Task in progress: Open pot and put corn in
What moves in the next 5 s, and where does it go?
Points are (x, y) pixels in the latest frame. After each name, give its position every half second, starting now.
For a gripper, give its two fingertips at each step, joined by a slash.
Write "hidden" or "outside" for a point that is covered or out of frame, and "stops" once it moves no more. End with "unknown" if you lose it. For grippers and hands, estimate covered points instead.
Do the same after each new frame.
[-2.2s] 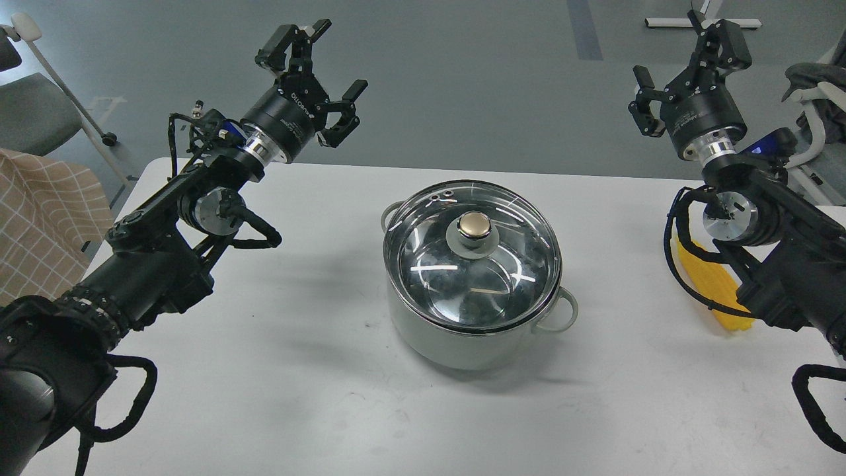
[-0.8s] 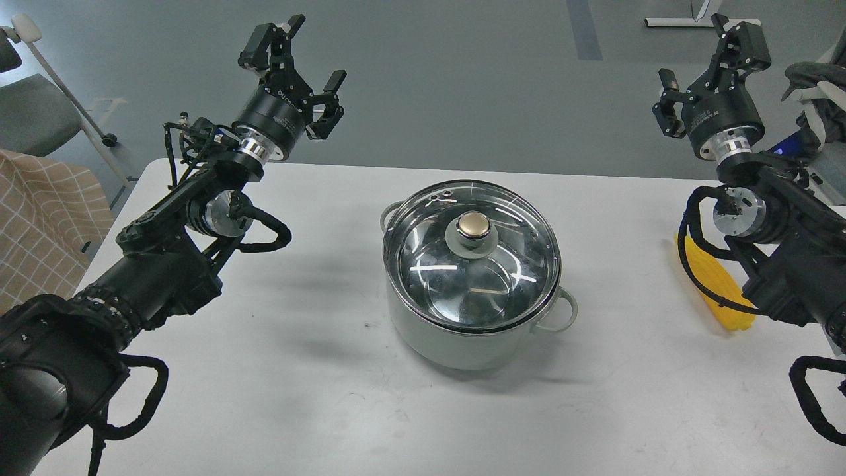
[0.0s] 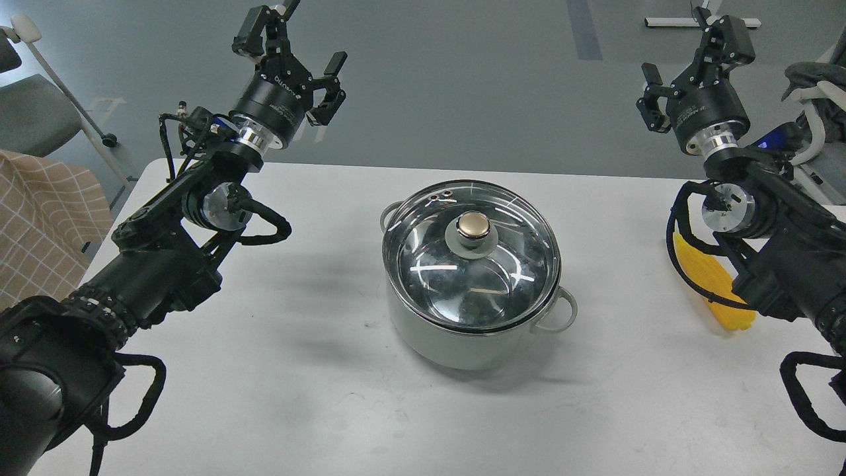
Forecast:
glass pot lid with brass knob: (472, 255) (472, 255) (472, 255) (472, 255) (472, 255) (472, 255) (472, 255) (472, 255) (473, 256) (469, 239) (396, 182)
robot's left gripper: outside/(338, 51) (296, 0)/(341, 51) outside/(345, 49) outside/(349, 47) outside/(356, 1) (477, 58)/(442, 40) (512, 220)/(486, 165) (518, 235)/(492, 187) (506, 246)/(483, 206) (495, 224)/(495, 224) (423, 141)/(423, 141)
robot's right gripper: (703, 13)/(651, 63) (704, 9)/(652, 60) (705, 8)/(653, 59) (705, 7)/(653, 59) outside/(674, 51) (764, 31)/(709, 82) (768, 42)/(713, 92) stops

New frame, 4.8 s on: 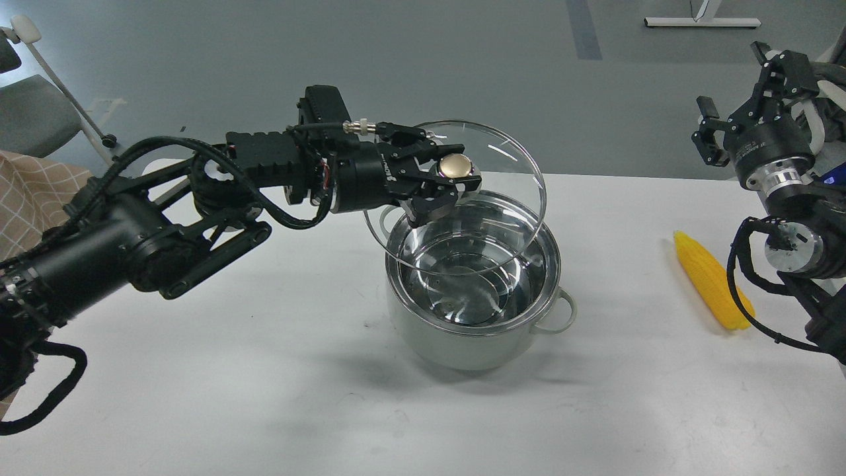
glass pot lid with brass knob: (455, 196) (292, 173) (230, 239) (226, 266) (225, 275) (231, 279) (235, 280) (234, 291) stops
robot's left gripper: (475, 166)/(475, 166) (291, 137)/(291, 137) (237, 204)/(237, 204) (230, 233)/(230, 233) (227, 243)/(226, 242) (233, 247)/(231, 246) (237, 249)/(234, 247) (238, 262)/(231, 259) (247, 271)/(212, 256) (245, 253)/(206, 237) (229, 56)/(200, 70)
robot's right gripper: (761, 46)/(707, 96) (767, 45)/(711, 94) (762, 51)/(708, 100) (762, 53)/(708, 102) (760, 56)/(707, 105) (758, 60)/(705, 108) (757, 62)/(704, 111) (757, 63)/(705, 111) (757, 63)/(705, 111) (764, 60)/(711, 109) (744, 44)/(737, 92)

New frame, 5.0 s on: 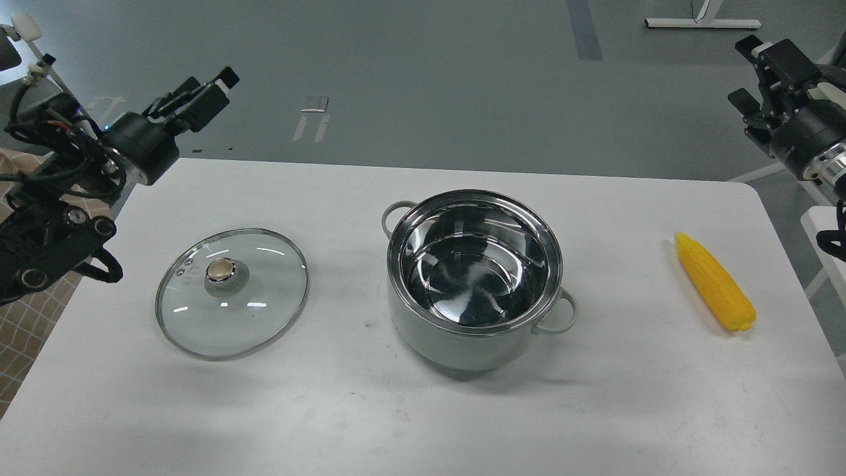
yellow corn cob: (715, 282) (715, 282) (715, 282) (715, 282) (671, 212) (624, 136) (556, 113) (499, 195) (474, 243) (477, 256) (478, 259)
robot's left gripper: (229, 65)/(198, 77) outside outside outside outside outside stops
robot's right gripper: (746, 42)/(736, 92) (753, 161)/(803, 159) (717, 247)/(765, 238) (706, 280)/(749, 273) (701, 281)/(705, 280) (683, 149)/(688, 147) (539, 128)/(543, 124) (483, 220)/(487, 214) (469, 249)/(473, 241) (478, 266)/(483, 256) (473, 280)/(490, 248)

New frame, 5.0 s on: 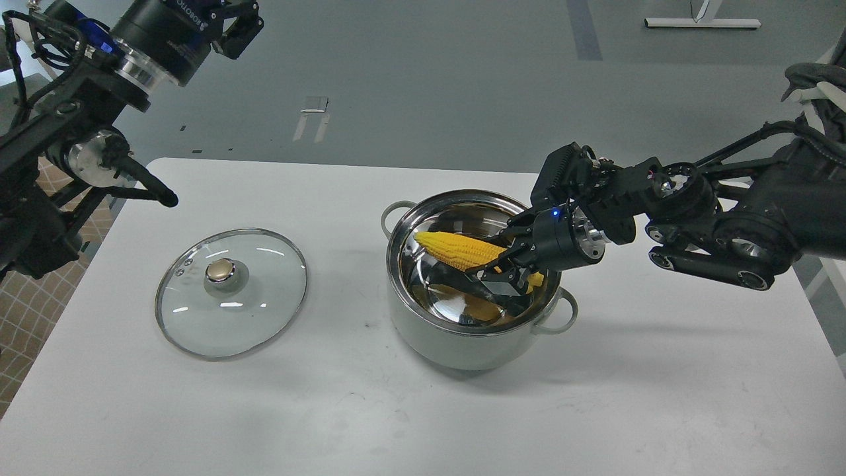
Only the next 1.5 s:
yellow corn cob: (478, 259) (476, 275) (472, 283) (472, 283)
robot's left gripper: outside outside outside outside/(315, 56)
robot's right gripper: (473, 282)/(493, 245) (458, 216)/(489, 179) outside outside/(640, 5)

